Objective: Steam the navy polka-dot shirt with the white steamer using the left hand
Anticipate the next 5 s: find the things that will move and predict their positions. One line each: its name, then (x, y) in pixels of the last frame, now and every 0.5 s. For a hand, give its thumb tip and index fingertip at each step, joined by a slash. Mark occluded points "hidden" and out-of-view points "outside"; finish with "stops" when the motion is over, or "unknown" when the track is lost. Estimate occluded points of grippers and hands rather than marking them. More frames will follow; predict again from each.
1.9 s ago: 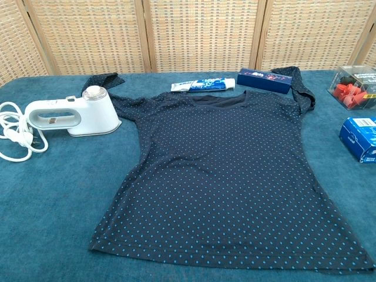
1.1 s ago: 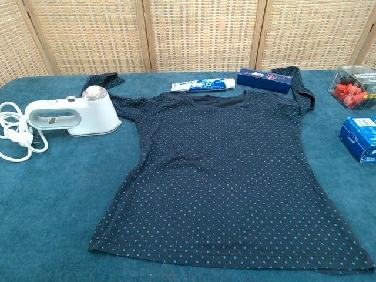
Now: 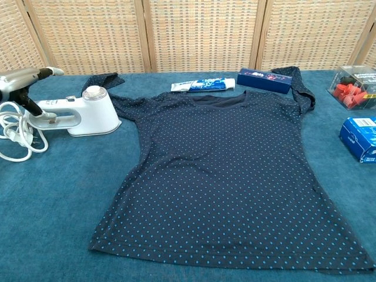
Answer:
white handheld steamer: (79, 114) (83, 110) (84, 110) (84, 109) (81, 107) (73, 102) (69, 90) (91, 77) (147, 79) (175, 106) (187, 124)
left robot hand: (55, 116)/(63, 73) (65, 112)/(73, 74) (71, 112)/(78, 75) (73, 111)/(81, 77) (70, 108)/(79, 78) (62, 103)/(70, 81) (58, 93)/(62, 74) (80, 80)/(84, 60) (136, 81)/(143, 62) (162, 104)/(171, 87) (173, 123)/(184, 105)

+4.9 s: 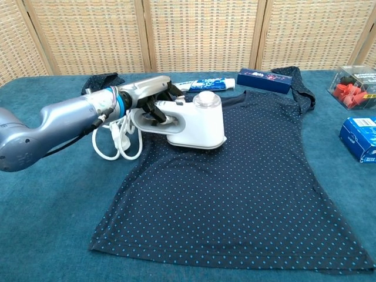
white handheld steamer: (186, 122) (191, 136) (196, 147) (204, 179) (203, 201) (191, 189) (172, 159) (170, 145) (192, 169) (209, 187) (208, 177)
left robot hand: (172, 120)/(183, 103) (176, 134)/(189, 115) (179, 145)/(193, 126) (183, 171)/(204, 152) (180, 189)/(203, 170) (170, 178)/(192, 160) (154, 152)/(172, 135) (153, 141)/(169, 124) (173, 162)/(192, 143) (188, 176)/(209, 157) (189, 166)/(209, 149)

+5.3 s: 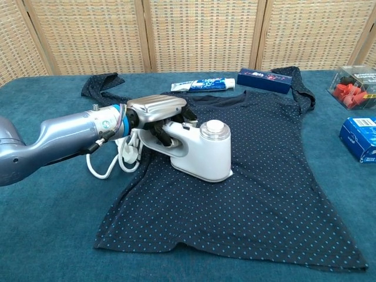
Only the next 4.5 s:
white handheld steamer: (193, 150) (177, 134) (187, 160) (185, 188) (172, 188) (152, 159) (105, 114) (57, 79) (68, 104) (73, 115)
left robot hand: (178, 143)/(194, 126) (163, 130)/(177, 115) (170, 153)/(188, 136) (165, 176)/(188, 159) (152, 176)/(175, 159) (134, 151)/(154, 133) (87, 111)/(102, 91) (40, 80)/(48, 61) (58, 106)/(66, 81) (68, 117)/(79, 70)

